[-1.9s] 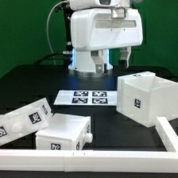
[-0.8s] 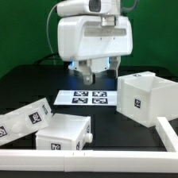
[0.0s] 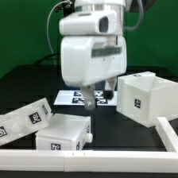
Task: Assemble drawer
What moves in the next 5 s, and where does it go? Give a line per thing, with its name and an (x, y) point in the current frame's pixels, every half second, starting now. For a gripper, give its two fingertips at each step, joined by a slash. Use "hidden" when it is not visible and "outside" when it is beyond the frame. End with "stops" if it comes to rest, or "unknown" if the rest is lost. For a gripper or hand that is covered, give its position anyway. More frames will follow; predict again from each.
gripper: (93, 108)/(107, 101) (102, 118)/(115, 109) (118, 120)/(130, 109) (116, 129)/(128, 114) (106, 133)/(120, 118) (92, 141)/(108, 126) (86, 142)/(103, 127) (84, 145)/(100, 130) (89, 144)/(105, 130) (85, 148)/(101, 135) (79, 151)/(95, 137)

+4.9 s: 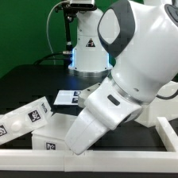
white drawer with knob: (61, 133) (68, 130) (74, 127) (80, 124) (71, 114) (62, 104) (57, 89) (46, 76) (27, 77) (30, 73) (36, 76)
white drawer with knob: (22, 120) (24, 122) (27, 125) (29, 127) (28, 126) (28, 125) stops
gripper: (79, 151)/(95, 137) (83, 148)/(92, 140) (86, 145)/(90, 142) (105, 134)/(109, 131) (91, 118)/(95, 115) (86, 118)/(91, 115) (73, 69)/(81, 68) (52, 73)/(59, 73) (32, 63)/(40, 64) (23, 60)/(31, 60) (33, 65)/(41, 65)

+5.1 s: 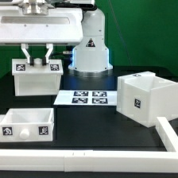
white drawer with knob: (37, 77) (69, 78) (57, 80) (46, 82) (47, 83) (35, 93) (33, 99) (34, 102) (35, 103) stops
gripper: (33, 65)/(41, 65) (64, 65)/(72, 64) (67, 65)/(75, 64) (42, 68)/(50, 68) (43, 69)/(51, 69) (28, 82)/(36, 83) (29, 86)/(36, 86) (20, 85)/(44, 87) (18, 85)/(47, 87) (37, 80)/(66, 78) (46, 79)/(76, 73)

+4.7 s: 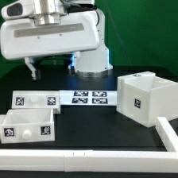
gripper: (39, 78)/(70, 75) (33, 78)/(64, 71) (31, 81)/(61, 71) (23, 89)/(53, 81) (22, 90)/(52, 82) (5, 95)/(37, 89) (22, 98)/(51, 91) (21, 103)/(50, 96) (20, 103)/(48, 100) (16, 104)/(44, 100) (15, 102)/(43, 100)

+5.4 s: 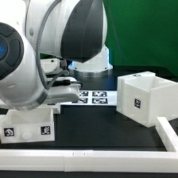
white drawer with knob: (36, 102) (36, 102) (36, 102) (38, 95) (42, 83) (42, 77) (36, 82) (40, 76) (59, 68) (75, 71) (77, 81)
gripper: (21, 104)/(50, 101) (25, 104)/(44, 102) (31, 104)/(38, 102) (30, 86)/(37, 85) (29, 78)/(37, 77) (36, 58)/(43, 57) (30, 61)/(37, 60) (48, 36)/(55, 36) (57, 40)/(65, 40) (76, 48)/(84, 47) (74, 53)/(82, 52)

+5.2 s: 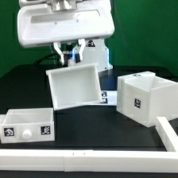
white drawer with knob: (74, 86) (74, 105) (78, 113) (82, 118) (83, 122) (83, 125) (83, 127) (81, 126) (78, 122) (76, 108) (76, 104)
white drawer with knob: (28, 126) (27, 126) (26, 126) (26, 127) (26, 127) (26, 127) (26, 127) (26, 127) (26, 126) (26, 124) (28, 121)
gripper: (67, 64)/(75, 63) (68, 83)/(75, 82) (67, 95)/(74, 94) (57, 97)/(81, 93) (64, 98)/(91, 94) (69, 100)/(95, 96) (81, 118)/(105, 112) (75, 123)/(98, 118) (90, 121)/(95, 120) (83, 98)/(85, 97) (87, 98)/(88, 97)

